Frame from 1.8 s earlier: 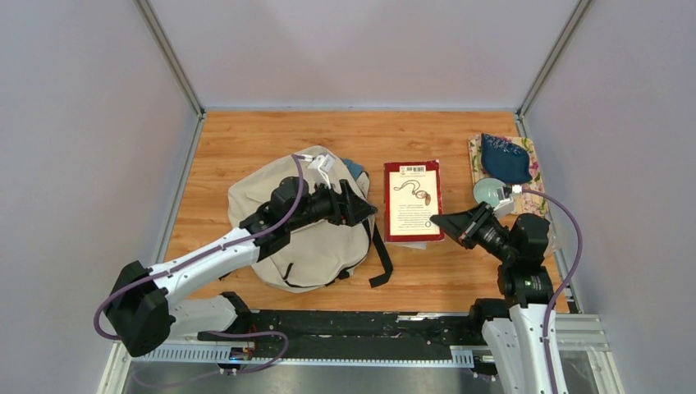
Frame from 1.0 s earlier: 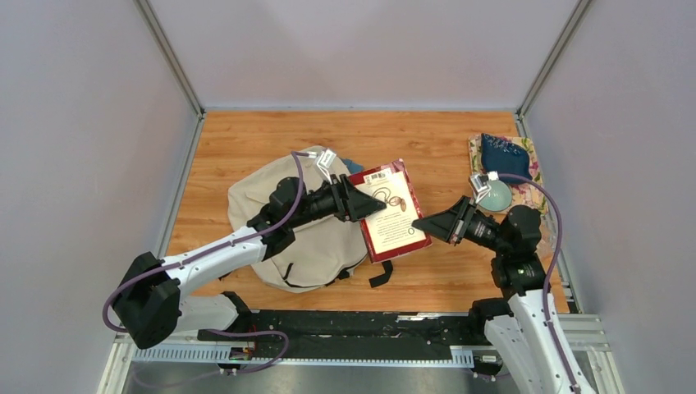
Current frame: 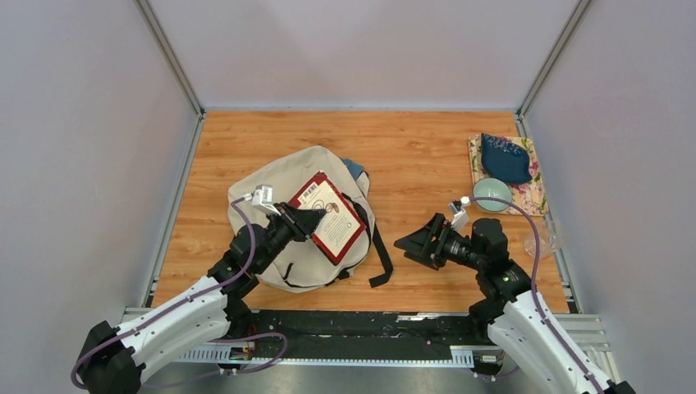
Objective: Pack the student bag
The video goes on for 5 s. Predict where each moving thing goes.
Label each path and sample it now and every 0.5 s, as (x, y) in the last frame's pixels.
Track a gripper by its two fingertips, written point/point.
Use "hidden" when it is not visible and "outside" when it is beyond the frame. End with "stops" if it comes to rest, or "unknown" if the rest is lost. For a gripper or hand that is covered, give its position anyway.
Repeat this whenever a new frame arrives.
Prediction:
red-bordered book: (326, 218) (332, 212) (340, 212) (348, 213) (377, 213) (413, 221) (416, 226) (416, 227) (419, 228) (423, 229) (396, 244)
robot's left gripper: (322, 209)/(324, 209) (326, 204)/(327, 203) (330, 201)/(330, 200) (330, 203)/(331, 202) (327, 207)/(346, 209) (330, 248)/(349, 264) (330, 253)/(347, 270) (332, 258)/(343, 269) (338, 262)/(338, 262) (333, 243)/(333, 243) (313, 215)/(313, 215)
robot's right gripper: (395, 243)/(404, 252) (371, 237)/(378, 246) (361, 226)/(366, 236) (356, 218)/(357, 219) (397, 218)/(398, 219) (426, 232)/(428, 233) (427, 236)/(429, 237) (426, 237)/(428, 238) (427, 238)/(429, 240) (433, 239)/(435, 241) (410, 250)/(411, 252)

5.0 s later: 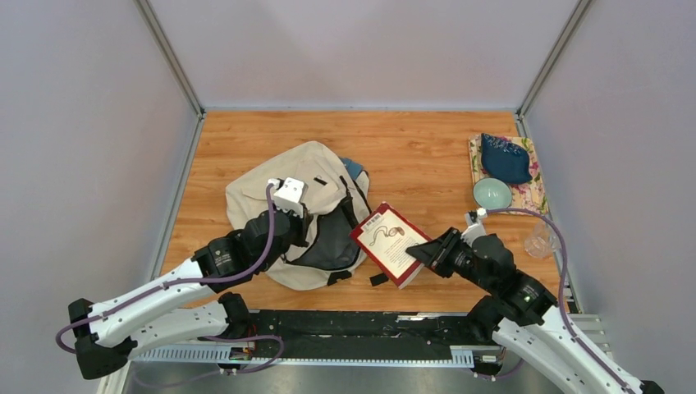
red-bordered book: (394, 245) (363, 242) (345, 241) hidden hidden hidden hidden hidden hidden hidden hidden
robot's left gripper: (313, 215)/(313, 215) (318, 216)/(318, 216) (321, 218)/(321, 218) (324, 219)/(324, 219) (322, 224)/(322, 224) (321, 224)/(321, 224) (320, 225)/(320, 225) (315, 227)/(315, 227) stops
robot's right gripper: (408, 251)/(409, 252) (378, 253)/(379, 254) (350, 233)/(352, 235) (318, 225)/(319, 227) (314, 236)/(326, 247) (317, 248)/(318, 249) (301, 219)/(302, 220) (326, 228)/(336, 231) (359, 250)/(372, 254) (359, 246)/(368, 248) (362, 247)/(364, 247)

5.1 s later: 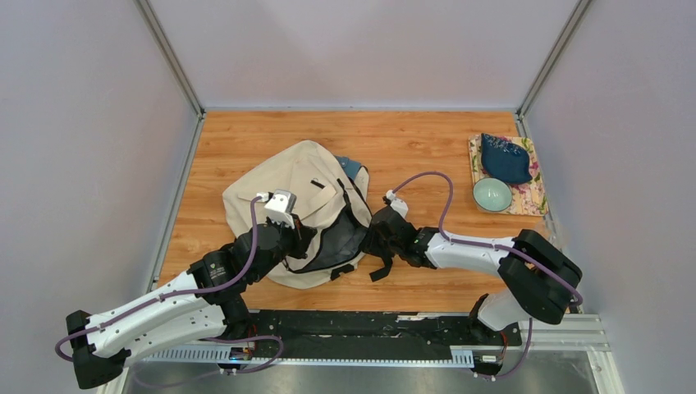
robot's left gripper: (316, 229)/(316, 229) (318, 230)/(318, 230) (318, 231)/(318, 231) (329, 242)/(329, 242) (319, 256)/(338, 266) (282, 243)/(310, 247) (259, 262)/(288, 261) (261, 268)/(290, 266) (262, 268)/(287, 261) (277, 268)/(287, 265) (285, 266)/(285, 266)
robot's right gripper: (360, 246)/(366, 247) (358, 237)/(366, 239) (362, 239)/(362, 239) (371, 239)/(371, 239) (376, 240)/(380, 241) (374, 238)/(384, 241) (336, 259)/(340, 259) (336, 261)/(340, 261) (322, 276)/(331, 273) (313, 283)/(325, 279) (297, 286)/(311, 281)

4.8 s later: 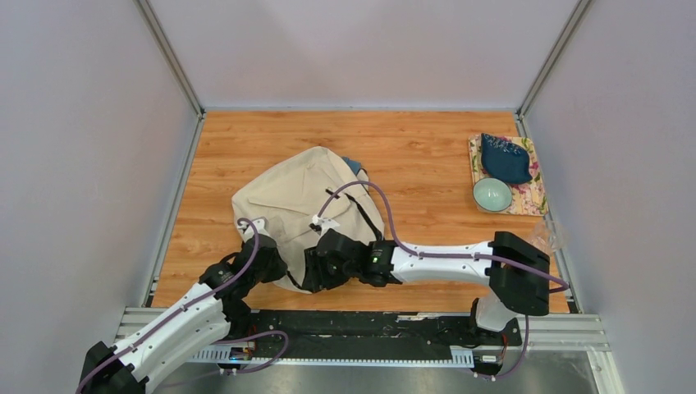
robot's left gripper: (284, 266)/(285, 266) (286, 266)/(286, 266) (288, 266)/(288, 266) (288, 266)/(288, 266) (287, 267)/(287, 267) (283, 266)/(283, 266) (281, 254)/(281, 254) (277, 249)/(277, 249) (271, 250)/(271, 250) (269, 249)/(269, 249) (264, 250)/(278, 247)
robot's right gripper: (304, 286)/(317, 282) (290, 284)/(303, 279) (289, 277)/(297, 273) (298, 278)/(298, 278) (314, 281)/(314, 281) (325, 277)/(325, 277) (333, 263)/(333, 263) (344, 248)/(344, 248) (351, 239)/(351, 239) (359, 245)/(359, 245) (357, 239)/(357, 239)

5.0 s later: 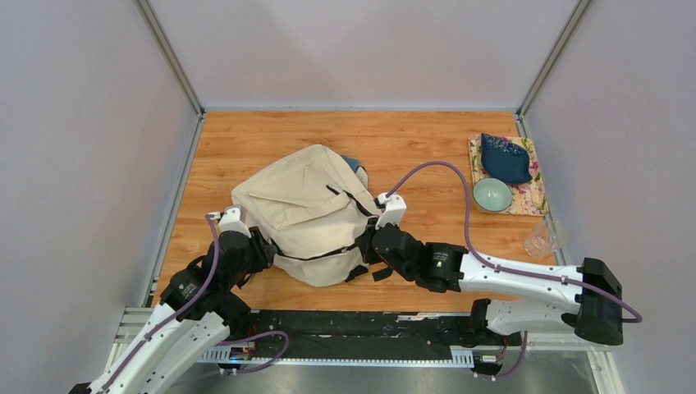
robot's left gripper: (264, 250)/(275, 248) (297, 259)/(313, 255) (303, 267)/(317, 263) (293, 278)/(307, 268) (298, 280)/(311, 270) (285, 257)/(285, 257) stops
robot's right gripper: (358, 239)/(358, 239) (348, 253)/(348, 253) (345, 255)/(345, 255) (339, 245)/(339, 245) (338, 248)/(338, 248) (333, 262)/(334, 261) (339, 258)/(343, 257) (339, 261)/(339, 261) (342, 263)/(343, 263) (343, 255)/(357, 257) (345, 251)/(355, 255)

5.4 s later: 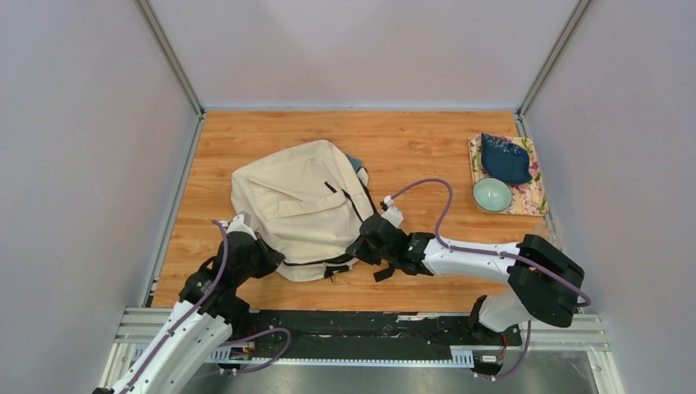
robot's left gripper: (283, 256)/(283, 256) (287, 252)/(287, 252) (284, 251)/(284, 251) (284, 251)/(284, 251) (284, 251)/(284, 251) (284, 251)/(284, 251) (283, 251)/(283, 251) (279, 252)/(279, 252) (254, 252)/(272, 246) (259, 230)/(282, 228) (290, 257)/(303, 245)
robot's right gripper: (348, 250)/(348, 250) (355, 244)/(355, 244) (345, 238)/(346, 239) (344, 251)/(355, 249) (347, 252)/(360, 247) (323, 281)/(338, 273) (334, 268)/(334, 268) (357, 261)/(357, 261) stops

